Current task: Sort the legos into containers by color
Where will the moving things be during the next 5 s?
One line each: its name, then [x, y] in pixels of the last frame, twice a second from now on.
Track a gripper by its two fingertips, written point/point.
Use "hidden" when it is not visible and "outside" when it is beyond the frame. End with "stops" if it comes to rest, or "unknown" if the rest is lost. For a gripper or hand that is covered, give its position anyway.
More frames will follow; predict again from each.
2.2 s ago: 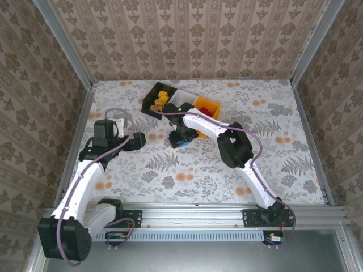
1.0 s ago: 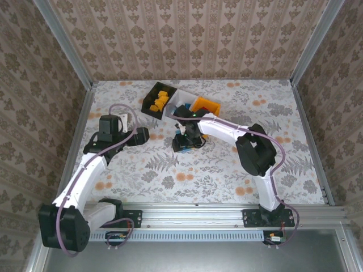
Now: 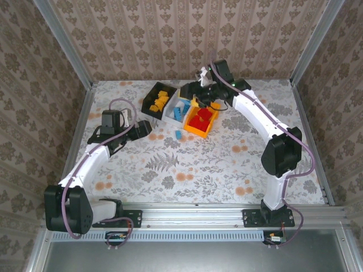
blue lego brick: [186, 101] [185, 92] [185, 97] [184, 101] [183, 102] [182, 103] stops
robot's left gripper: [133, 133]/[149, 127] [133, 137]/[149, 130] [132, 141]/[148, 134] [132, 142]/[147, 135] [132, 145]/[147, 137] [132, 144]/[147, 136] [132, 143]/[147, 136] [134, 139]/[149, 133] [154, 136]/[171, 134] [165, 137]/[180, 137] [170, 136]/[183, 137]
robot's right gripper: [179, 97]/[187, 102] [177, 88]/[186, 94] [178, 94]/[187, 100] [177, 98]/[186, 103] [176, 97]/[185, 102] [174, 95]/[183, 101] [172, 92]/[186, 100] [175, 71]/[191, 78] [207, 88]/[220, 95] [218, 142]/[228, 147] [214, 146]/[225, 151]

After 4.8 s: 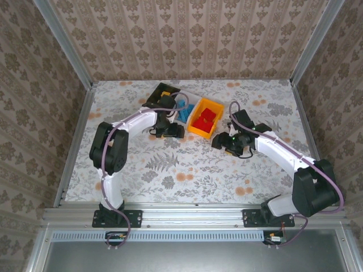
robot's left gripper: [167, 137]/[180, 137] [174, 136]/[184, 137] [176, 137]/[182, 137] [173, 138]/[177, 138] [172, 137]/[175, 137] [167, 135]/[170, 134] [173, 120]/[175, 118] [180, 104]/[182, 102] [186, 101]/[188, 99] [188, 98]/[190, 97] [191, 106]/[193, 105]
robot's right gripper: [214, 146]/[225, 151] [214, 146]/[225, 151] [214, 146]/[225, 151] [212, 147]/[223, 152] [205, 147]/[216, 152] [198, 147]/[209, 152] [196, 148]/[207, 152] [201, 148]/[213, 153] [207, 149]/[219, 154] [209, 150]/[222, 154] [212, 150]/[225, 154]

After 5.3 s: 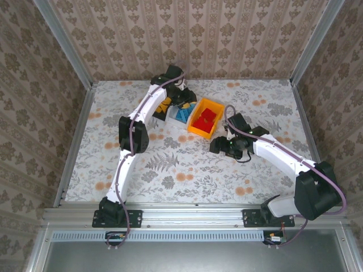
robot's left gripper: [190, 106]/[195, 103] [188, 106]/[196, 102] [186, 100]/[196, 96] [168, 95]/[185, 92] [133, 103]/[153, 100] [118, 115]/[140, 115] [114, 120]/[137, 120] [104, 128]/[127, 126] [99, 135]/[120, 131] [106, 129]/[126, 128] [107, 134]/[127, 133]
robot's right gripper: [213, 150]/[226, 154] [213, 151]/[226, 155] [212, 151]/[226, 154] [211, 134]/[224, 137] [210, 107]/[228, 110] [222, 104]/[243, 100] [250, 117]/[272, 118] [246, 125]/[265, 126] [244, 124]/[263, 125] stops

